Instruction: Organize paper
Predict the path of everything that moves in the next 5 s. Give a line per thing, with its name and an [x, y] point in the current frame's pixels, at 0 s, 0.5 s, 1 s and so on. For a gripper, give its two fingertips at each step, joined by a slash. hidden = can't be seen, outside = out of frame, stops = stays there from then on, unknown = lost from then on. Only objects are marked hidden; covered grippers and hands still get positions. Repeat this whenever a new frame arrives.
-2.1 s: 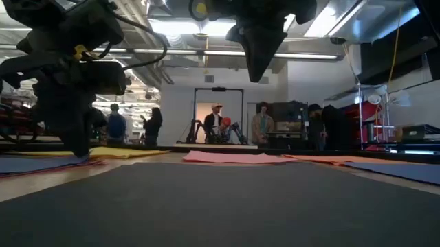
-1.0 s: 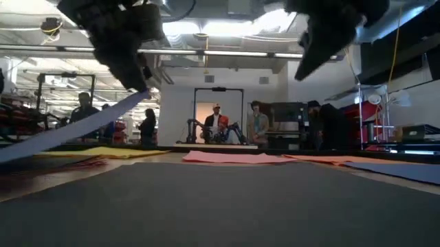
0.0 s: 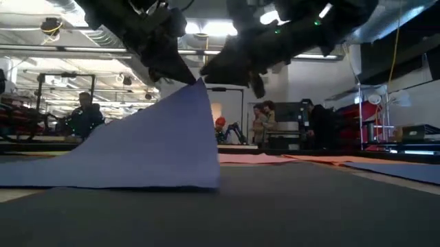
blue paper sheet: [136, 152] [115, 169] [115, 172] [117, 172] [118, 172] [143, 166] [316, 150] [375, 148] [403, 156] [411, 153] [410, 154]
right gripper: [200, 71]/[205, 82] [199, 98]/[205, 104] [209, 122]/[217, 131] [207, 139]/[212, 145] [205, 156]/[208, 159] [212, 121]/[215, 123] [305, 87]/[309, 88] [372, 89]/[376, 89] [428, 99]/[432, 99] outside outside

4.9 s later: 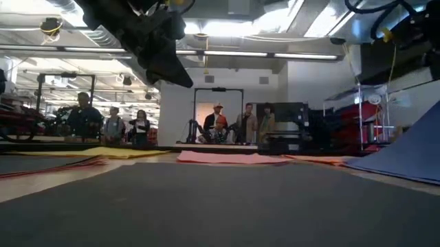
blue paper sheet: [410, 153] [410, 158] [405, 169] stops
left gripper: [189, 88]/[193, 84] [189, 88]/[193, 84] [189, 88]/[193, 84] [176, 88]/[181, 85] [133, 107]/[143, 103] [92, 131]/[108, 126] [87, 153]/[106, 151] [94, 158]/[102, 158] [101, 157]/[105, 157] [117, 151]/[122, 151] [132, 143]/[140, 142]
right gripper: outside outside outside [428, 96]/[436, 98] [398, 110]/[404, 112] [367, 124]/[372, 126] stops

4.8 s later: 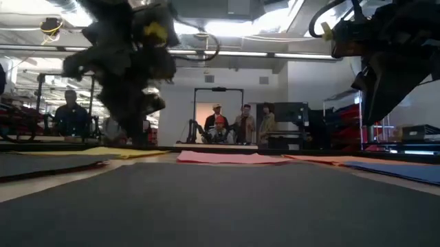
dark gray paper sheet: [41, 164] [41, 164] [41, 164] [41, 164] [42, 165] [48, 164] [62, 162] [85, 164] [111, 168] [133, 170] [154, 172]
left gripper: [136, 145]/[141, 144] [126, 140]/[137, 139] [121, 150]/[137, 150] [113, 158]/[129, 160] [117, 164]/[123, 164] [130, 151]/[134, 150] [160, 123]/[164, 122] [204, 94]/[208, 92] [241, 66]/[244, 62] [243, 73]/[246, 69] [245, 80]/[248, 76]
right gripper: [364, 124]/[368, 126] [364, 124]/[368, 126] [363, 124]/[368, 126] [362, 124]/[367, 126] [362, 124]/[367, 126] [362, 124]/[367, 126] [362, 124]/[367, 126] [362, 124]/[367, 126] [358, 125]/[363, 127] [332, 124]/[337, 127] [306, 124]/[312, 127]

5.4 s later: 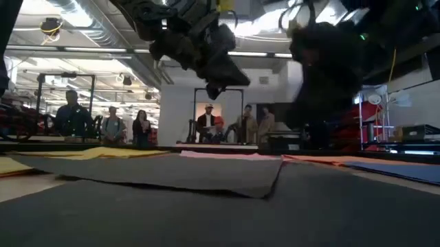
dark gray paper sheet: [172, 173] [172, 173] [182, 175] [211, 178] [224, 179] [225, 179] [232, 186] [234, 190] [234, 193] stops
left gripper: [246, 86]/[250, 82] [159, 138]/[163, 138] [135, 157]/[139, 157] [130, 160]/[135, 160] [157, 153]/[161, 153] [176, 154]/[181, 154] [178, 157]/[183, 157] [183, 152]/[188, 152] [193, 155]/[196, 155] [194, 158]/[198, 158] [198, 142]/[201, 141]
right gripper: [285, 123]/[291, 128] [301, 139]/[306, 141] [303, 143]/[309, 145] stops

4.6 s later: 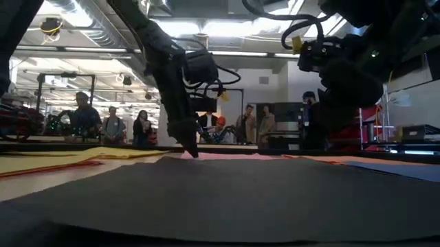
dark gray paper sheet: [233, 194] [233, 194] [233, 194] [232, 195] [227, 198] [225, 199] [225, 200] [223, 200] [220, 201] stops
left gripper: [194, 158]/[197, 158] [199, 138]/[202, 137] [177, 139]/[181, 138] [166, 157]/[170, 156] [157, 159]/[162, 158] [144, 162]/[148, 161] [142, 163]/[146, 162] [142, 162]/[147, 161] [141, 159]/[146, 158] [147, 154]/[152, 154] [167, 148]/[172, 147]
right gripper: [304, 145]/[309, 147] [304, 145]/[309, 147] [313, 151]/[318, 153] [313, 160]/[320, 161] [321, 162]/[329, 162] [341, 165]/[350, 166] [370, 171]/[379, 171] [377, 173]/[388, 174] [370, 174]/[382, 176] [355, 161]/[365, 163] [287, 146]/[294, 147]

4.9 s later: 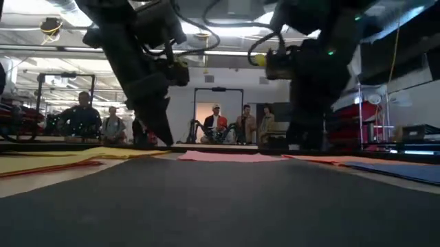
left gripper: [168, 146]/[173, 145] [165, 157]/[170, 157] [161, 160]/[166, 160] [160, 161]/[165, 161] [145, 151]/[155, 150] [90, 139]/[103, 137] [86, 145]/[101, 147] [87, 151]/[103, 153] [88, 154]/[101, 155] [90, 156]/[98, 156] [92, 155]/[98, 155]
right gripper: [289, 143]/[296, 144] [275, 158]/[283, 158] [273, 161]/[281, 161] [276, 162]/[285, 162] stops

